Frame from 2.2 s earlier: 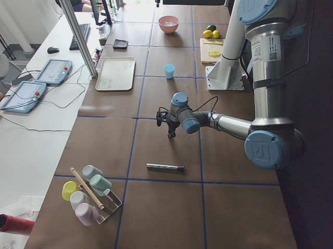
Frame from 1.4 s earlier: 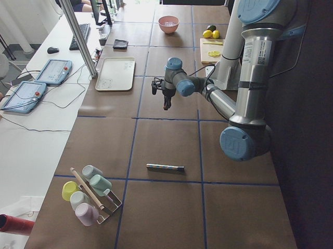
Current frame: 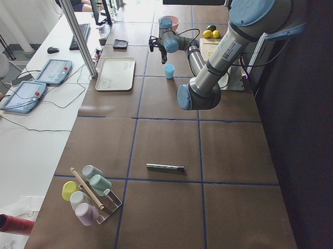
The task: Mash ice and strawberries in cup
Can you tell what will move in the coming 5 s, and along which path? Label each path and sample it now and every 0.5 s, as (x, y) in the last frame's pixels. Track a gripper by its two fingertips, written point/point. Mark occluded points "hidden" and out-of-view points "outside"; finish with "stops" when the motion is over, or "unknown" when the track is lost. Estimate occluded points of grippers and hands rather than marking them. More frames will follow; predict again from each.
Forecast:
robot's left gripper: (164, 64)/(163, 60) (167, 64)/(167, 61) (168, 66)/(167, 63) (168, 67)/(167, 64) (169, 67)/(167, 58) (165, 75)/(165, 65) (152, 100)/(155, 90) (143, 137)/(149, 124) (145, 173)/(150, 158) (147, 181)/(149, 165) (155, 175)/(157, 159)

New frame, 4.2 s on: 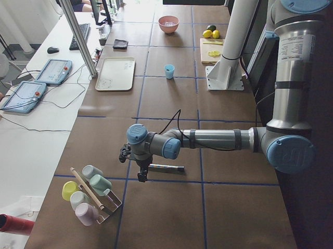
metal muddler with black tip: (165, 168) (165, 168) (165, 168) (165, 168) (165, 168) (165, 168) (165, 168) (164, 161) (161, 151) (148, 118) (135, 85)
robot's left gripper: (146, 179)/(151, 164) (149, 180)/(151, 164) (157, 174)/(158, 158) (159, 174)/(161, 159) (156, 174)/(158, 160) (155, 175)/(157, 160) (155, 174)/(157, 161) (155, 169)/(156, 164) (151, 153)/(152, 149) (138, 115)/(140, 112) (125, 81)/(128, 78)

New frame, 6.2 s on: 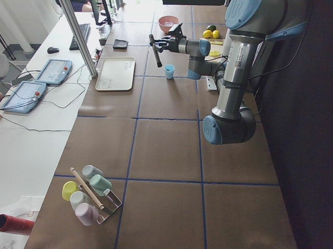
metal muddler with black tip: (156, 50) (159, 50) (162, 52) (164, 55) (166, 59) (168, 60) (168, 60) (168, 59) (168, 53) (159, 54) (153, 63)
robot's left gripper: (150, 44)/(152, 41) (154, 43)/(156, 40) (157, 45)/(159, 42) (160, 48)/(162, 46) (161, 53)/(163, 50) (163, 54)/(166, 51) (163, 54)/(166, 52) (163, 54)/(166, 52) (163, 48)/(166, 45) (155, 40)/(158, 37) (142, 58)/(144, 54)

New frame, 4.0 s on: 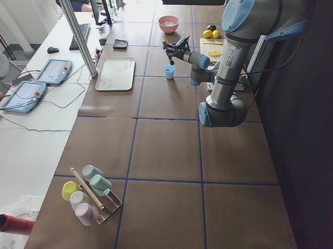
metal muddler with black tip: (168, 52) (159, 54) (153, 64) (155, 90) (157, 116) (159, 137) (160, 147) (161, 158) (162, 166) (162, 169) (162, 169)
robot's left gripper: (163, 47)/(165, 45) (155, 39)/(158, 37) (141, 59)/(144, 55) (134, 91)/(135, 87) (142, 119)/(142, 114) (151, 143)/(151, 138) (154, 162)/(154, 158) (153, 168)/(154, 164) (152, 169)/(153, 164) (150, 174)/(152, 161) (148, 172)/(151, 157)

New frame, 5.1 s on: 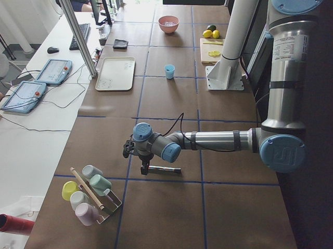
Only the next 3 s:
robot's left gripper: (147, 173)/(150, 158) (132, 182)/(138, 164) (139, 186)/(143, 166) (146, 186)/(150, 166) stops

